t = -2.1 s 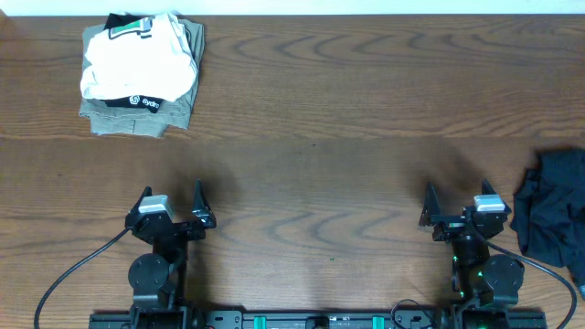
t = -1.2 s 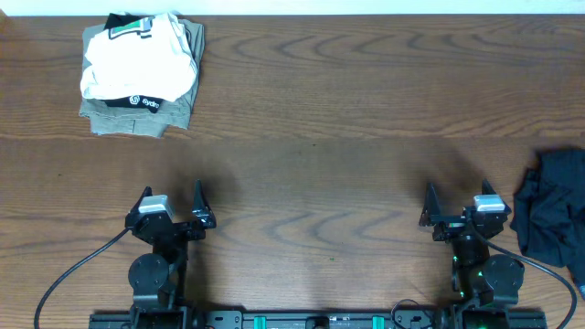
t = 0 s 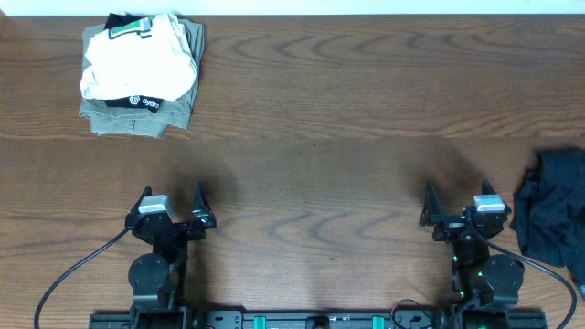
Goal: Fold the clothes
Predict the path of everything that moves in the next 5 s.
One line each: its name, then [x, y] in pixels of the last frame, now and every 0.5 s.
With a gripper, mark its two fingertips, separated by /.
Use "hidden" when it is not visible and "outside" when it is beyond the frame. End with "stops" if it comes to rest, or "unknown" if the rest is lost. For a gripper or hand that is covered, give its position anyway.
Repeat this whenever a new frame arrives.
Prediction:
robot's right gripper: [430, 182]/[480, 180] [415, 185]/[460, 176] [406, 203]/[436, 175] [474, 169]/[523, 193] [537, 168]/outside outside outside outside outside outside outside

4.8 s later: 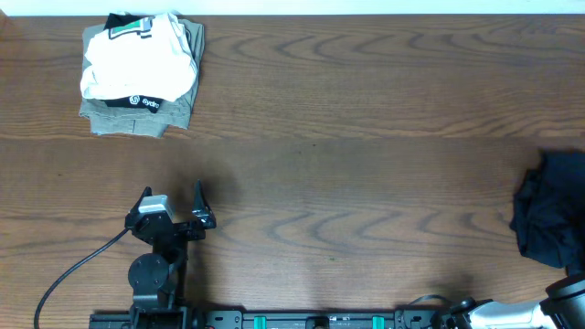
dark leggings with red waistband: [558, 211] [548, 184] [480, 165] [409, 147] [372, 148] [367, 154] [367, 154] [367, 153] [365, 150] [360, 143] [349, 140]
robot's right gripper: outside [583, 213]/[583, 213] [498, 129]/[498, 129] [348, 138]/[348, 138] [303, 169]/[321, 165] [419, 128]/[447, 138] [405, 149]/[426, 159] [409, 159]/[409, 159] [396, 124]/[396, 124] [332, 93]/[332, 93] [288, 99]/[288, 99]

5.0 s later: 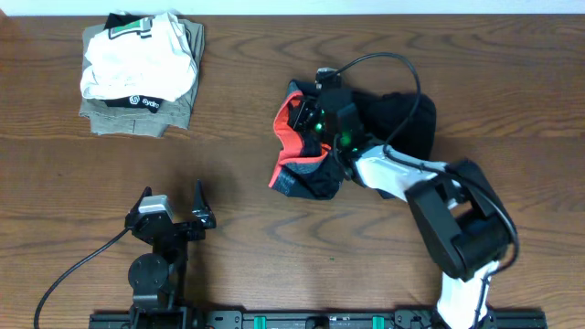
dark leggings with red waistband: [349, 140] [335, 140] stops
robot's left gripper: [152, 187]/[199, 181] [152, 187]/[199, 181] [152, 187]/[199, 181] [152, 187]/[199, 181] [152, 187]/[199, 181] [160, 187]/[204, 181] [182, 187]/[214, 181] [202, 195]/[230, 188] [224, 201]/[253, 202] [230, 200]/[266, 200] [245, 197]/[279, 192]
robot's right gripper: [288, 99]/[288, 99] [240, 89]/[266, 89] [329, 87]/[375, 91] [383, 147]/[434, 154] [372, 189]/[418, 196] [366, 194]/[405, 204] [370, 197]/[395, 203] [383, 189]/[397, 192] [381, 188]/[400, 193] stops

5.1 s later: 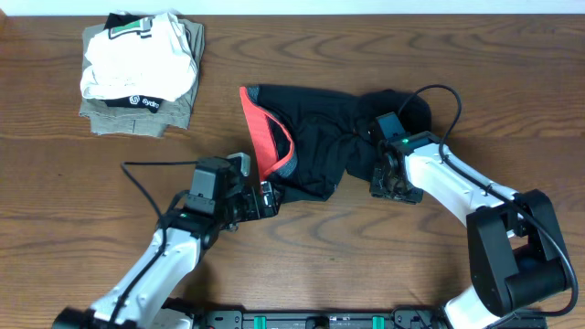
dark leggings with red waistband: [333, 140] [333, 140] [333, 140] [333, 140] [336, 142] [349, 149] [362, 155] [374, 161] [377, 165] [365, 180] [369, 199]
robot's left gripper: [250, 197]/[284, 193] [256, 189]/[289, 185] [271, 196]/[302, 195] [280, 198]/[296, 197] [287, 198]/[289, 197] [283, 191]/[284, 191] [256, 186]/[256, 186] [250, 162]/[251, 162] [238, 148]/[239, 148] [219, 162]/[220, 162] [191, 198]/[192, 198]
robot's right gripper: [383, 191]/[402, 195] [383, 191]/[402, 195] [383, 191]/[402, 195] [386, 194]/[400, 197] [392, 197]/[397, 198] [410, 200]/[410, 200] [450, 184]/[450, 184] [490, 172]/[490, 172] [512, 157]/[512, 157] [532, 158]/[532, 158] [581, 186]/[581, 186]

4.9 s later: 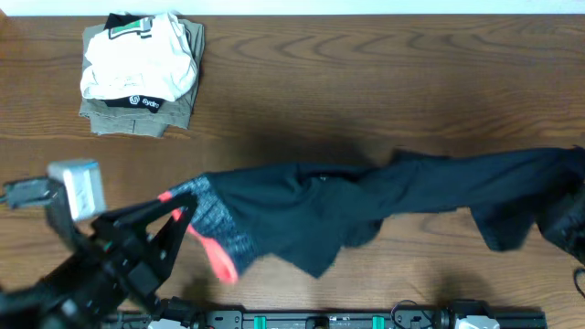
dark leggings with red waistband: [370, 204] [363, 182] [352, 155] [338, 139] [335, 148] stops
robot's left gripper: [195, 189]/[196, 190] [176, 175]/[178, 175] [198, 91]/[199, 91] [213, 53]/[217, 52] [201, 61]/[241, 46] [189, 122]/[236, 111] [234, 162]/[276, 158] [243, 165]/[283, 162] [253, 163]/[290, 163] [257, 163]/[293, 164] [268, 164]/[284, 164]
robot's right gripper: [571, 179]/[571, 179] [576, 174]/[576, 174] [513, 86]/[513, 86] [466, 58]/[468, 59] [449, 65]/[495, 84] [450, 114]/[503, 130] [437, 150]/[489, 163] [430, 157]/[481, 171] [421, 167]/[471, 179] [419, 172]/[467, 185] [420, 180]/[453, 190]

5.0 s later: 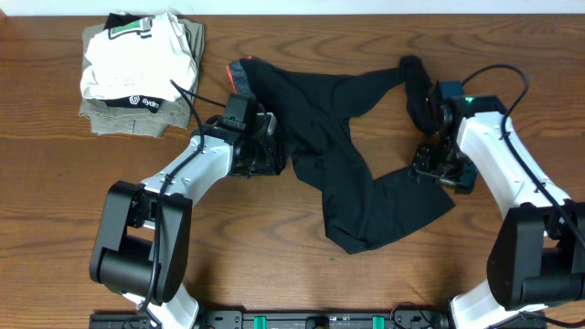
robot's left gripper: [268, 164]/[284, 164] [277, 165]/[278, 165] [277, 165]/[278, 165] [277, 165]/[278, 165] [277, 165]/[278, 165] [277, 165]/[278, 165] [279, 165]/[279, 165] [279, 165]/[280, 165] [279, 165]/[280, 165] [252, 165]/[252, 165] [225, 171]/[226, 171]
robot's right gripper: [420, 180]/[453, 190] [412, 159]/[448, 171] [416, 155]/[440, 162] [412, 159]/[433, 165] [412, 160]/[431, 165] [413, 160]/[429, 165] [414, 161]/[428, 165] [415, 161]/[430, 165] [418, 162]/[419, 162] [450, 170]/[450, 170] [489, 170]/[489, 170]

